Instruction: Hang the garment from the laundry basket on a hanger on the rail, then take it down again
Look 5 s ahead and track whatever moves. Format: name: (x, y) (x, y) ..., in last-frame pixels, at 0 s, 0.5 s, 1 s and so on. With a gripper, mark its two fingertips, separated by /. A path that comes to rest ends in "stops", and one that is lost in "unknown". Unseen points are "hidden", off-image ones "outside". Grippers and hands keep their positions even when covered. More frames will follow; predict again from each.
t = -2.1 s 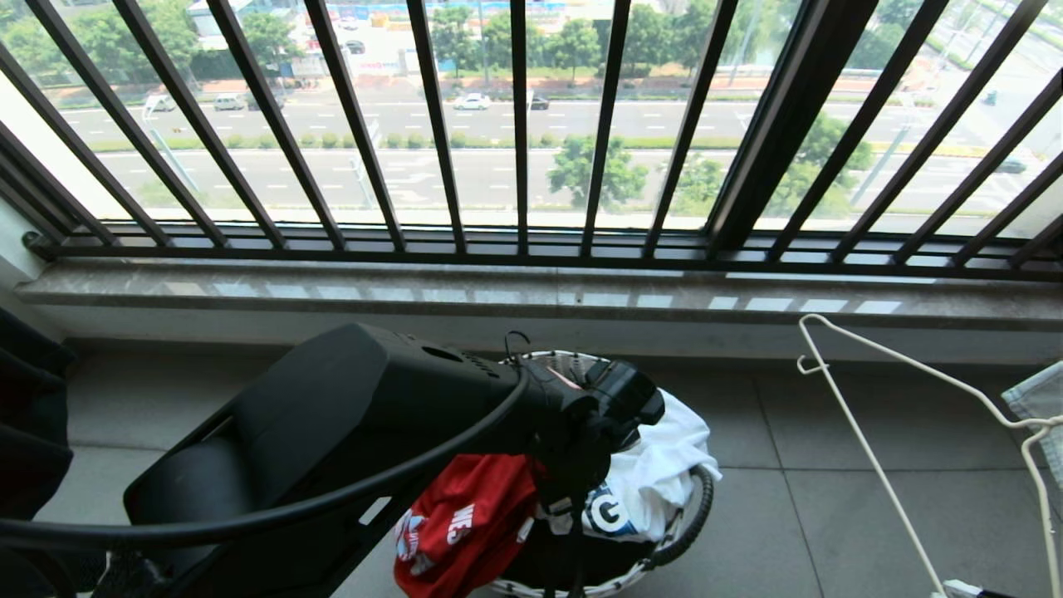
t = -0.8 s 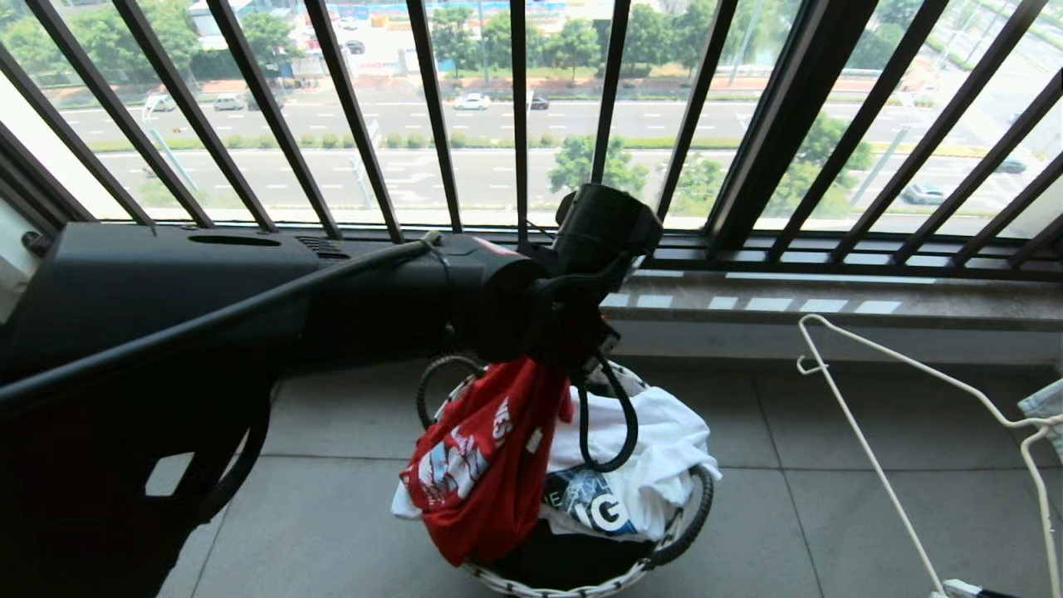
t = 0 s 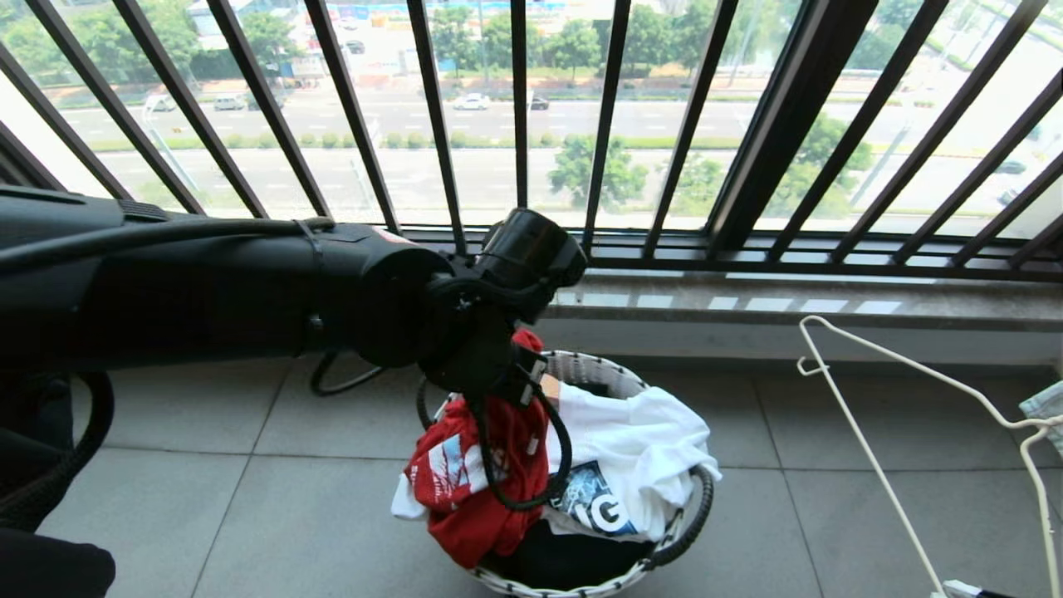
red printed T-shirt: (482, 460) (480, 476) stops
robot's left gripper: (499, 365)/(502, 367) (474, 437)/(477, 438) (459, 430)/(499, 457) (459, 385)/(511, 438) (451, 395)/(501, 463) (452, 392)/(514, 466) (460, 395)/(517, 471) (480, 377)/(528, 450) (484, 362)/(527, 432) (478, 356)/(522, 423) (488, 368)/(512, 406)

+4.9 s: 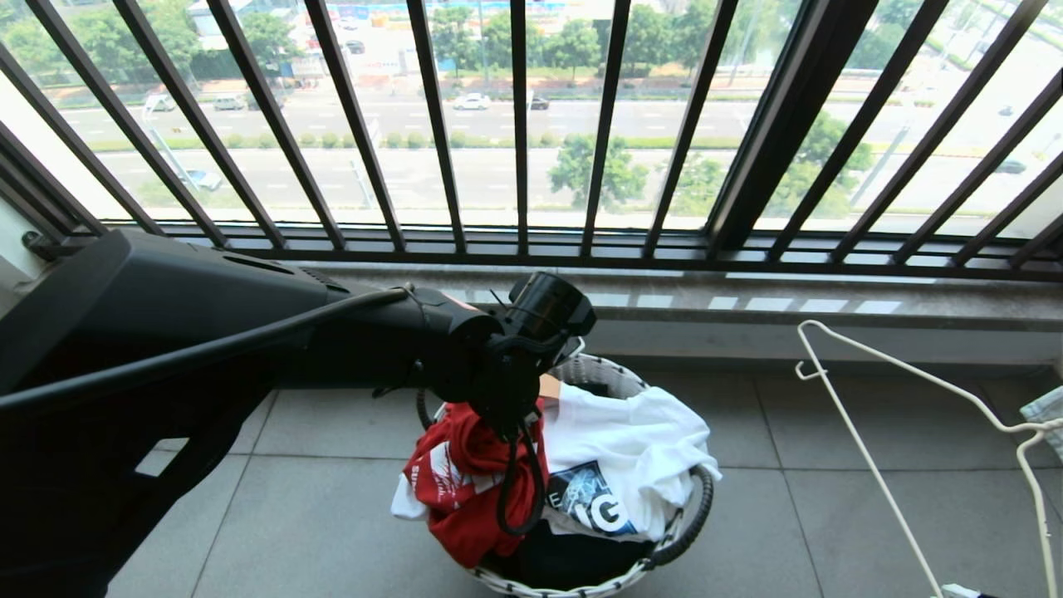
cream wire hanger: (963, 497) (963, 497) (956, 492) (963, 456) (962, 452) (961, 458) (953, 468) (943, 474) (938, 478) (928, 476) (901, 464)
robot's left gripper: (484, 363)/(516, 411) (498, 386)/(500, 389) (485, 370)/(488, 372) (483, 369)/(487, 371) (486, 360)/(489, 361) (485, 338)/(489, 339) (471, 329)/(475, 330) (474, 335)/(477, 336) (474, 341)/(478, 342) (474, 340)/(478, 341) (481, 328)/(485, 329)
robot's right gripper: outside/(945, 595) outside/(945, 595) (929, 595)/(937, 586) (923, 541)/(933, 535) (919, 534)/(929, 528) (920, 536)/(929, 530) (913, 545)/(922, 540) (896, 552)/(904, 548) (894, 555)/(902, 551) (887, 556)/(895, 551) (868, 547)/(873, 538)

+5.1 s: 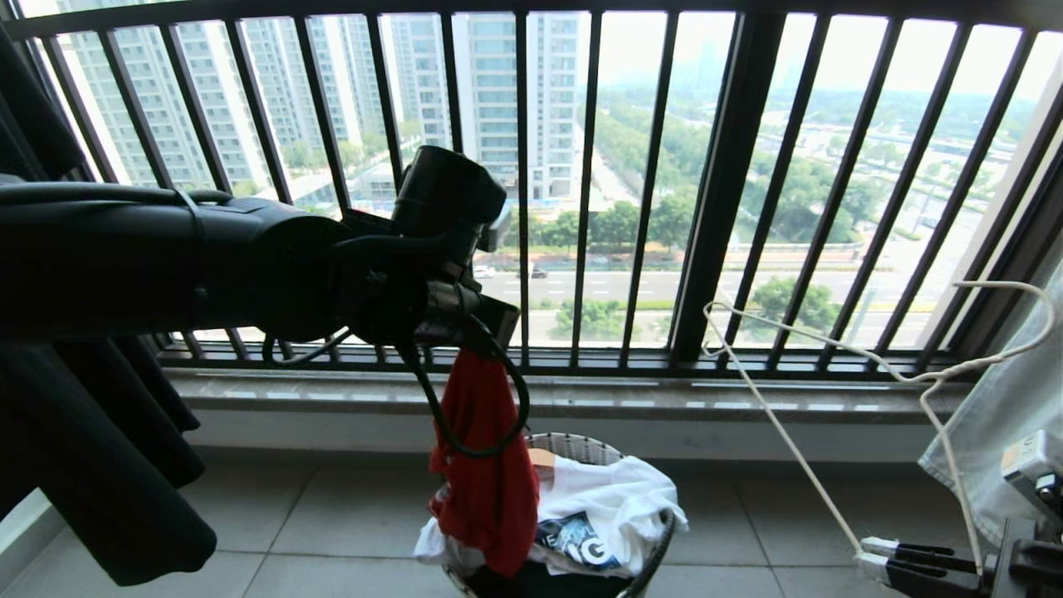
red printed T-shirt: (485, 467) (488, 460) (488, 444) (489, 408) (490, 365) (487, 347) (494, 351) (493, 343) (503, 336) (512, 328) (521, 341)
cream wire hanger: (894, 460) (805, 485) (740, 493) (707, 493) (682, 489) (651, 497) (629, 489) (642, 464) (691, 433) (740, 401) (776, 389)
robot's left gripper: (485, 317)/(489, 318) (499, 321)/(502, 323) (493, 296)/(496, 297) (492, 230)/(495, 230) (473, 163)/(477, 162) (468, 126)/(472, 125) (474, 129)/(478, 127) (464, 121)/(468, 119) (462, 125)/(466, 124) (500, 114)/(504, 112) (521, 89)/(525, 88)
robot's right gripper: (857, 556)/(862, 547) (792, 595)/(794, 583) outside outside/(704, 595) outside/(686, 589) outside outside (656, 558)/(661, 547) (682, 538)/(687, 528) (705, 493)/(710, 484) (749, 452)/(754, 445)

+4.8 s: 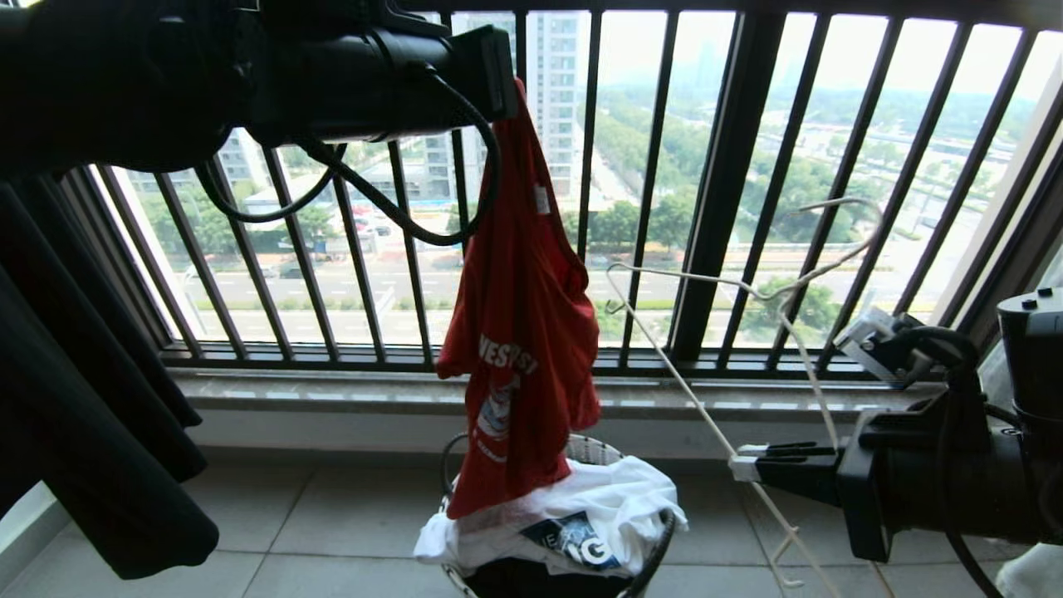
red printed T-shirt: (518, 324) (525, 366) (532, 408) (534, 429) (531, 435) (533, 436) (533, 438) (533, 439) (538, 435) (546, 427) (553, 422)
cream wire hanger: (769, 382) (786, 399) (802, 415) (784, 428) (742, 437) (731, 444) (714, 441) (697, 429) (687, 414) (681, 396) (673, 384)
robot's left gripper: (517, 87)/(521, 86) (526, 112)/(530, 112) (544, 209)/(547, 210) (543, 242)/(546, 244) (548, 257)/(551, 259) (549, 259)/(552, 260) (551, 272)/(555, 273) (553, 279)/(556, 281) (569, 293)/(573, 294) (582, 276)/(586, 276) (612, 288)/(616, 288)
robot's right gripper: (734, 463)/(740, 456) (776, 463)/(781, 456) (804, 518)/(806, 507) (761, 559)/(762, 545) (735, 537)/(738, 524) (730, 538)/(733, 525) (732, 542)/(734, 526) (723, 529)/(725, 514) (712, 498)/(715, 484) (698, 473)/(701, 460) (684, 460)/(688, 448)

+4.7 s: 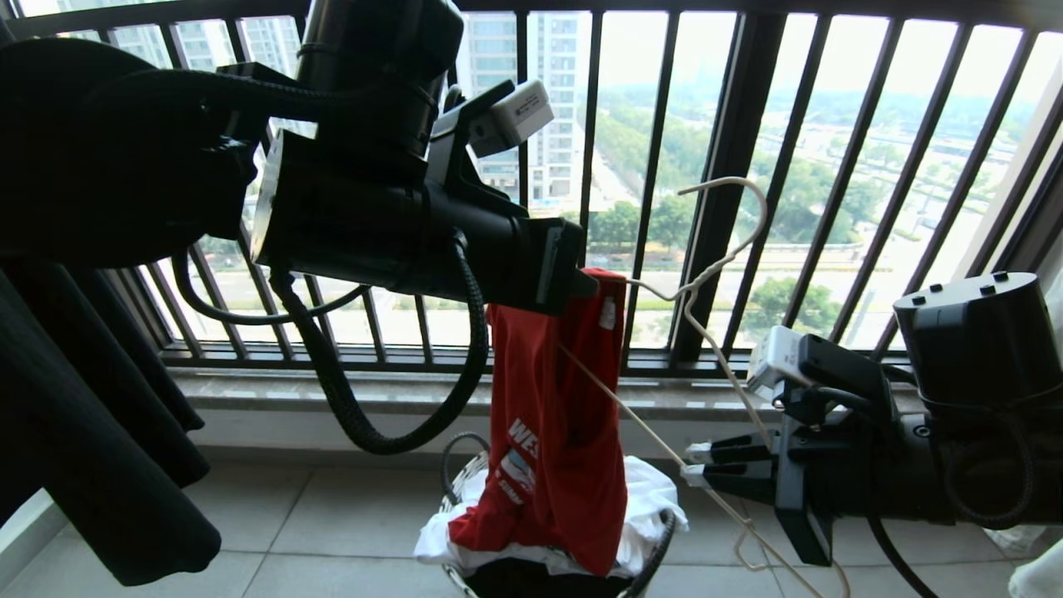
red printed T-shirt: (550, 424) (555, 420) (561, 417) (567, 418) (573, 425) (573, 430) (574, 434) (573, 429) (554, 429) (522, 447) (518, 458)
cream wire hanger: (678, 387) (669, 382) (660, 377) (656, 375) (659, 379) (659, 379) (660, 376) (660, 375) (632, 374) (582, 402) (587, 413)
robot's left gripper: (599, 286)/(603, 286) (616, 286)/(621, 286) (630, 309)/(635, 310) (682, 254)/(688, 254) (702, 254)/(708, 254) (683, 252)/(716, 255) (619, 253)/(713, 261) (508, 236)/(606, 254) (452, 219)/(461, 226) (417, 294)/(417, 296) (403, 340)/(403, 344)
robot's right gripper: (690, 465)/(694, 453) (678, 459)/(681, 448) (666, 453)/(668, 442) (660, 467)/(662, 455) (659, 476)/(661, 464) (663, 478)/(664, 466) (670, 476)/(671, 463) (677, 481)/(678, 467) (645, 478)/(647, 464) (608, 510)/(609, 493) (632, 506)/(632, 490)

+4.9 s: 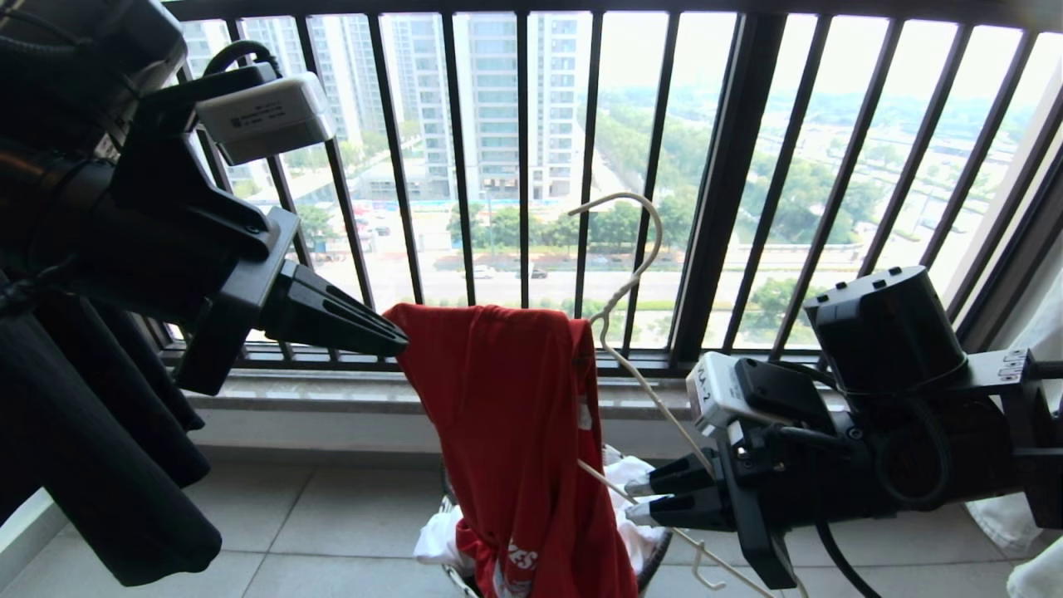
red printed T-shirt: (518, 457) (517, 462) (515, 468) (513, 470) (513, 470) (515, 470) (513, 471) (507, 472) (507, 467) (507, 457) (500, 446)
cream wire hanger: (586, 412) (588, 420) (589, 428) (588, 433) (587, 435) (590, 434) (587, 433) (582, 438) (585, 426) (588, 399) (568, 373)
robot's left gripper: (403, 337)/(403, 340) (424, 345)/(423, 377) (465, 277)/(473, 352) (504, 285)/(511, 371) (534, 307)/(540, 392) (529, 328)/(536, 412) (530, 339)/(535, 399) (532, 365)/(533, 376) (534, 363)/(535, 373) (536, 354)/(537, 361) (530, 344)/(532, 350)
robot's right gripper: (628, 509)/(628, 492) (645, 505)/(644, 488) (653, 533)/(651, 514) (656, 539)/(654, 519) (663, 549)/(660, 528) (663, 545)/(660, 525) (659, 538)/(656, 519) (656, 527)/(654, 508) (659, 528)/(655, 482) (666, 528)/(664, 429) (691, 450)/(707, 359)

